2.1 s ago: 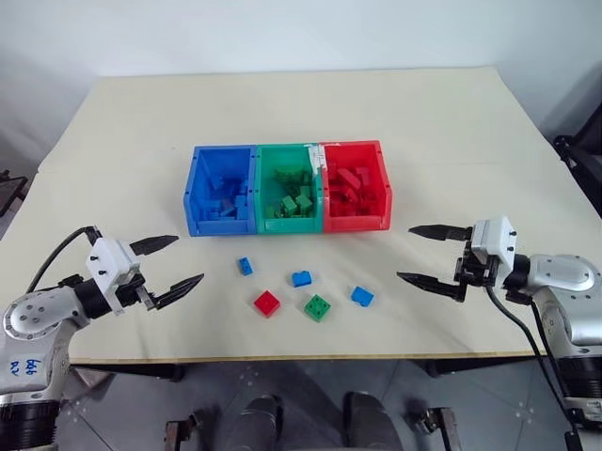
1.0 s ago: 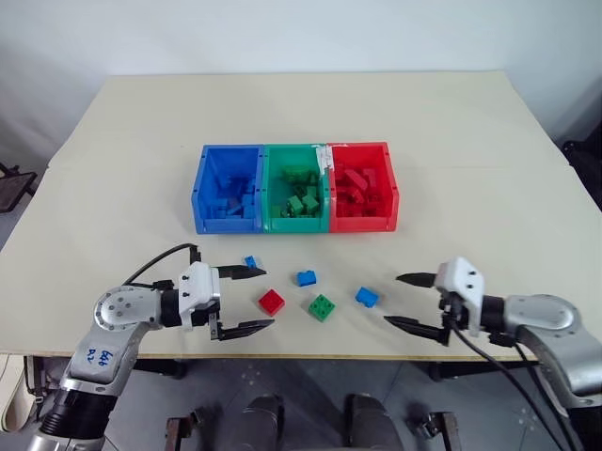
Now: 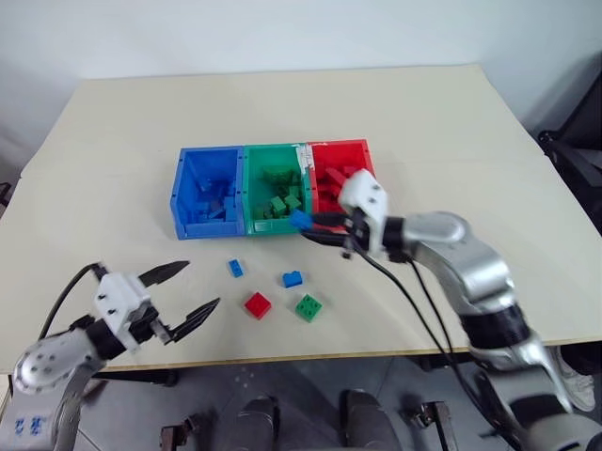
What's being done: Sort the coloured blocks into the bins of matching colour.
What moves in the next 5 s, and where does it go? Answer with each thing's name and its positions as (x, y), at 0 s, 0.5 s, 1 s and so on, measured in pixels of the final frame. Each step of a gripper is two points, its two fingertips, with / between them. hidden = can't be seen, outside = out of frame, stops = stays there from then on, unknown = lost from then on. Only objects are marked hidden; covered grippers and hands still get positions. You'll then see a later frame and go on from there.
blue square block: (301, 220) (224, 191) (208, 214) (198, 217) (198, 217) (196, 217) (195, 218) (192, 219) (192, 218) (195, 216) (201, 214)
blue studded block: (293, 279) (293, 279) (291, 279) (289, 278) (290, 278) (288, 277) (273, 258) (214, 207) (208, 215) (207, 219) (213, 218)
left gripper: (190, 262)/(221, 298) (155, 272)/(195, 296) (202, 257)/(231, 289) (240, 247)/(260, 286) (213, 261)/(234, 298) (198, 267)/(224, 303) (188, 264)/(217, 297) (152, 271)/(190, 294) (172, 260)/(205, 288) (201, 251)/(227, 284) (224, 254)/(241, 293)
right gripper: (305, 216)/(300, 232) (230, 182)/(222, 200) (314, 211)/(301, 245) (381, 242)/(372, 284) (321, 235)/(318, 276) (292, 254)/(293, 287) (271, 250)/(269, 264) (228, 195)/(225, 214) (278, 195)/(270, 231) (342, 219)/(335, 266) (393, 266)/(382, 310)

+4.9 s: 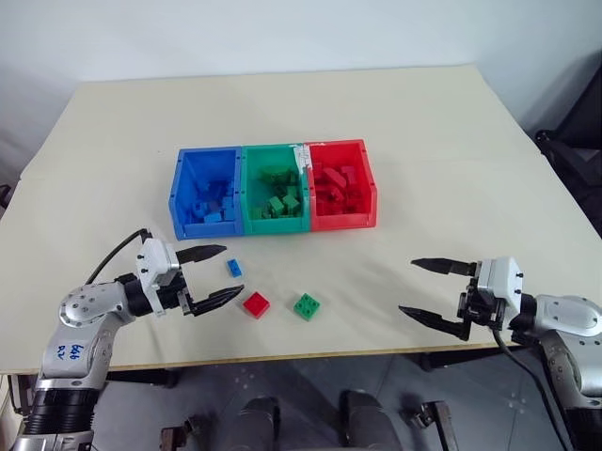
green square block: (307, 306) (309, 306) (305, 293) (290, 250) (274, 207) (260, 182) (262, 182) (266, 181) stops
red square block: (256, 304) (259, 303) (256, 304) (257, 305) (257, 305) (255, 306) (258, 305) (274, 287) (306, 245) (337, 203) (351, 199)
left gripper: (228, 248)/(245, 286) (208, 280)/(225, 321) (206, 291)/(225, 334) (189, 283)/(213, 321) (172, 274)/(201, 308) (174, 272)/(202, 304) (228, 290)/(250, 324) (264, 277)/(285, 308) (297, 231)/(316, 255) (330, 184)/(346, 202) (336, 163)/(356, 191)
right gripper: (410, 262)/(398, 306) (326, 282)/(319, 325) (311, 286)/(306, 306) (322, 260)/(314, 289) (332, 234)/(323, 272) (355, 240)/(348, 284) (377, 254)/(374, 305) (395, 256)/(387, 306) (420, 239)/(397, 280) (445, 223)/(408, 255) (449, 215)/(406, 245)

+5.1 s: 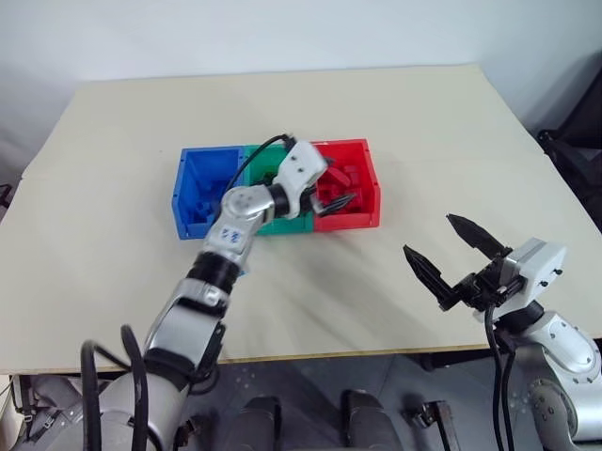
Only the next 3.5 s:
small narrow blue block: (236, 268) (236, 268) (243, 266) (237, 267) (238, 269) (209, 217) (209, 198) (209, 204)
left gripper: (333, 162)/(356, 195) (222, 214)/(246, 250) (176, 256)/(203, 290) (235, 251)/(250, 285) (244, 259)/(249, 276) (204, 212)/(223, 223) (195, 174)/(225, 192) (150, 258)/(177, 288)
right gripper: (447, 215)/(404, 245) (374, 234)/(358, 283) (353, 246)/(351, 297) (373, 266)/(371, 316) (378, 268)/(372, 318) (376, 219)/(355, 264) (377, 208)/(356, 250) (382, 236)/(369, 280)

